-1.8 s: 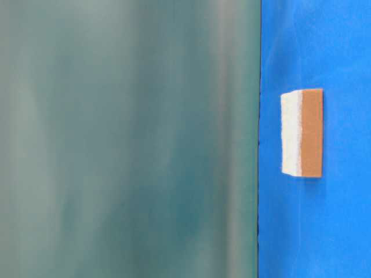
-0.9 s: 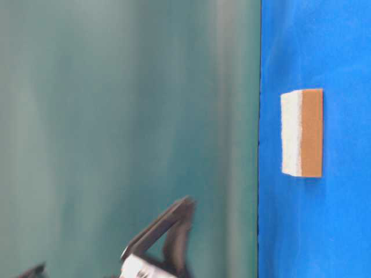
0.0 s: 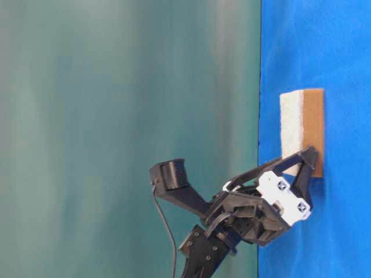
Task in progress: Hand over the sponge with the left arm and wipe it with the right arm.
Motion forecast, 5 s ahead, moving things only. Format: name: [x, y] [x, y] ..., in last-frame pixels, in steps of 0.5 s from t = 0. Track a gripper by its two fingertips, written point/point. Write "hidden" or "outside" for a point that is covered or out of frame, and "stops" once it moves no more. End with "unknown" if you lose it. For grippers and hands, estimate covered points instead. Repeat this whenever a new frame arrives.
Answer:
orange and white sponge: [302, 133] [302, 133] [273, 133] [251, 138] [229, 142] [229, 143] [231, 144] [237, 146] [242, 146] [238, 143] [231, 123]
left gripper: [317, 149]/[299, 152] [320, 149]/[313, 150] [285, 153]/[280, 154] [266, 161]/[265, 161] [248, 168]/[250, 168] [247, 169]/[249, 169] [248, 170]/[250, 170] [249, 171]/[252, 171] [246, 171]/[246, 171] [233, 166]/[226, 165] [194, 224]/[185, 219]
right gripper: outside outside outside outside [125, 2]/[131, 0] [156, 70]/[165, 65] [196, 116]/[200, 111] [231, 125]/[230, 121] [249, 125]/[246, 122] [240, 119]/[240, 118] [235, 98]/[235, 97]

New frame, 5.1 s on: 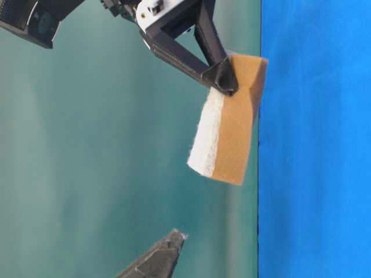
orange and white sponge: [229, 119] [328, 124] [363, 128] [334, 125] [334, 127] [365, 133] [344, 129] [310, 121] [351, 129] [369, 129] [345, 129]
right gripper: [234, 94]/[234, 93] [332, 101]/[329, 100] [364, 107]/[360, 106] [335, 107]/[330, 106] [335, 106]/[333, 105] [365, 105]/[364, 103] [345, 104]/[344, 104] [313, 105]/[309, 104] [359, 107]/[357, 106] [370, 106]/[370, 105] [347, 108]/[344, 107]

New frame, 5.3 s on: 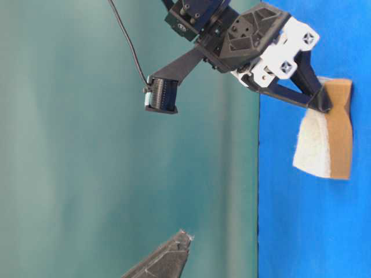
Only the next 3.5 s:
left gripper: [192, 237]/[183, 231] [192, 237]/[183, 231] [195, 237]/[185, 230] [197, 237]/[187, 230] [195, 237]/[186, 230] [183, 237]/[173, 232] outside outside
right gripper: [329, 111]/[324, 109] [331, 112]/[325, 110] [290, 107]/[281, 106] [249, 102]/[237, 102] [213, 97]/[199, 98] [183, 77]/[172, 79] [111, 16]/[105, 20] outside

